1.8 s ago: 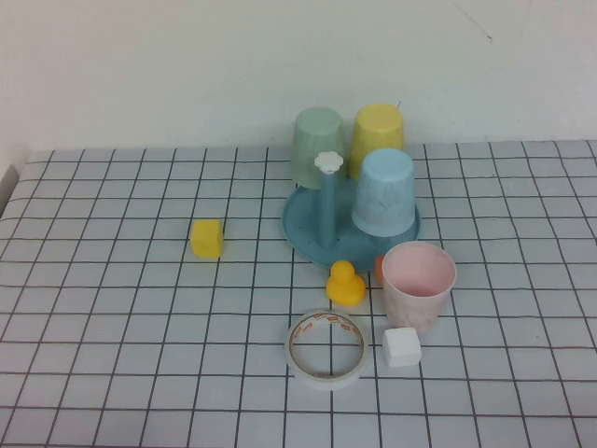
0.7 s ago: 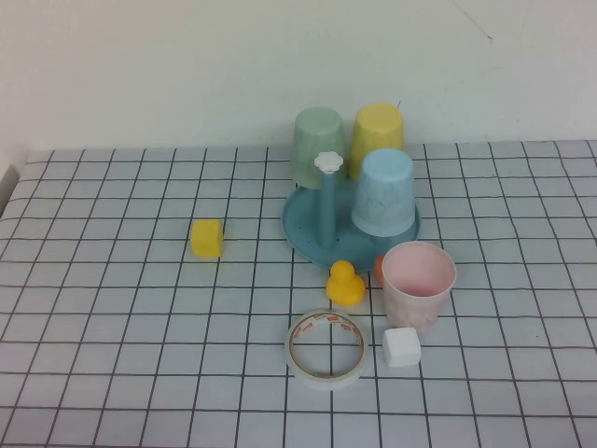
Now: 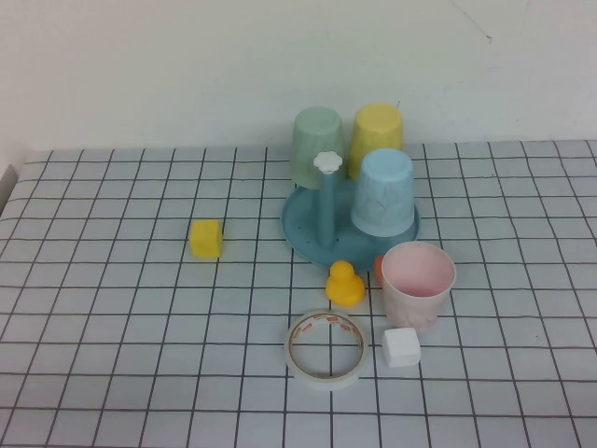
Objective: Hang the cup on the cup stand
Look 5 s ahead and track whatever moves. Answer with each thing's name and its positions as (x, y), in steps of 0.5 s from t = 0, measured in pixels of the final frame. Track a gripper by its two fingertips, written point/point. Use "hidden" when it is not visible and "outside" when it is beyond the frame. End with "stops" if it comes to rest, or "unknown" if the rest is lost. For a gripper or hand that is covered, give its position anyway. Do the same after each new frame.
pink cup: (417, 285) (417, 285) (417, 285) (417, 285) (417, 285) (415, 294) (388, 293) (350, 292) (332, 205) (369, 186) (401, 170)
robot's left gripper: outside (123, 215)/(123, 215) (204, 206)/(204, 206) (356, 265)/(356, 265) (387, 242)/(421, 261) (378, 284)/(404, 299) (415, 247)/(415, 248) (320, 275)/(321, 276) (286, 178)/(287, 179) (322, 147)/(323, 148) (353, 131)/(354, 132)
robot's right gripper: outside outside outside outside outside outside outside outside outside outside outside/(588, 311)

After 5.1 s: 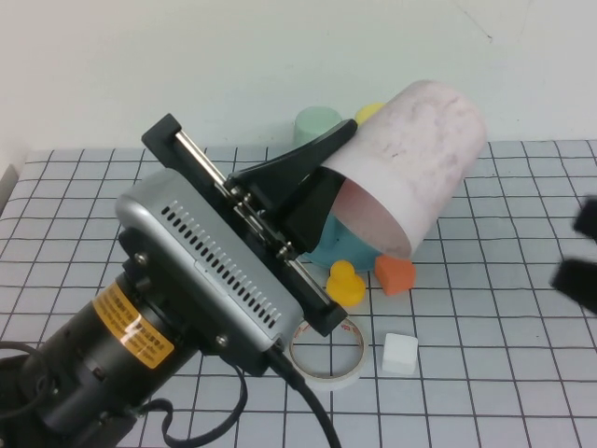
pink cup: (407, 166) (371, 142) (367, 127) (363, 113) (359, 98) (371, 82) (355, 93) (344, 101) (356, 85) (367, 70) (352, 72)
robot's left gripper: (353, 131)/(354, 132) (324, 110)/(325, 111) (310, 103)/(311, 104) (302, 102)/(305, 104) (321, 130)/(372, 179) (218, 221)/(246, 248) outside outside outside stops
robot's right gripper: (578, 213)/(560, 268) (429, 103)/(434, 156) (347, 62)/(367, 116) (333, 47)/(354, 98) (342, 38)/(368, 79) (353, 26)/(384, 50) (338, 53)/(363, 34) (334, 67)/(355, 39) (340, 55)/(370, 22) (346, 54)/(383, 6) (318, 56)/(366, 11)

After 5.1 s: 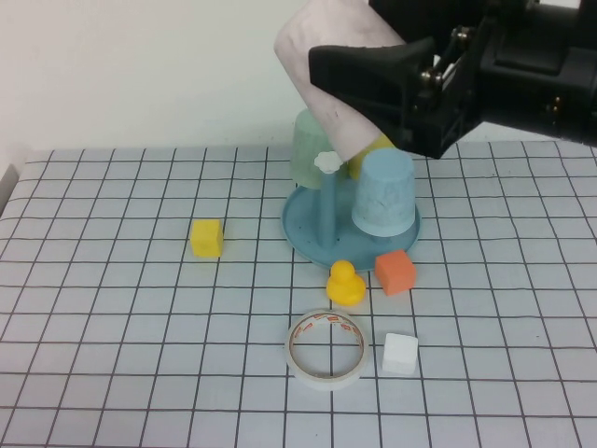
pink cup: (347, 73) (357, 39) (314, 45) (310, 108) (311, 94) (319, 98) (320, 112) (319, 125) (322, 132) (325, 142) (330, 161)
robot's right gripper: (317, 58)/(365, 14) outside/(413, 16) (290, 29)/(338, 11) (296, 97)/(343, 82) (291, 83)/(340, 65) (296, 102)/(343, 85) (295, 110)/(340, 94) (295, 117)/(341, 99) (301, 128)/(347, 112) (302, 131)/(348, 112) (307, 151)/(353, 133)

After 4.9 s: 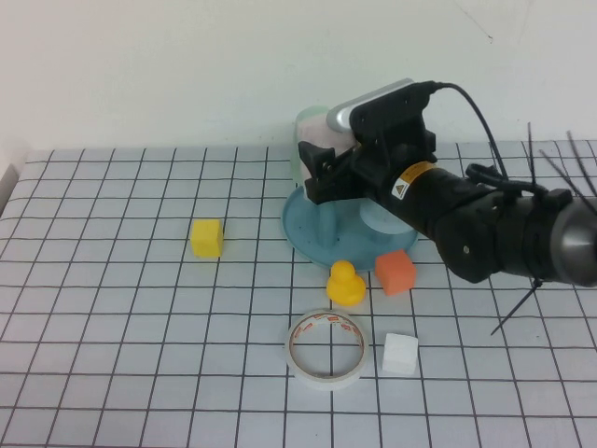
pink cup: (329, 159) (333, 170) (329, 195) stops
robot's right gripper: (306, 147)/(351, 128) (311, 159)/(357, 142) (312, 173)/(357, 147) (391, 107)/(398, 102) outside outside outside outside outside outside outside

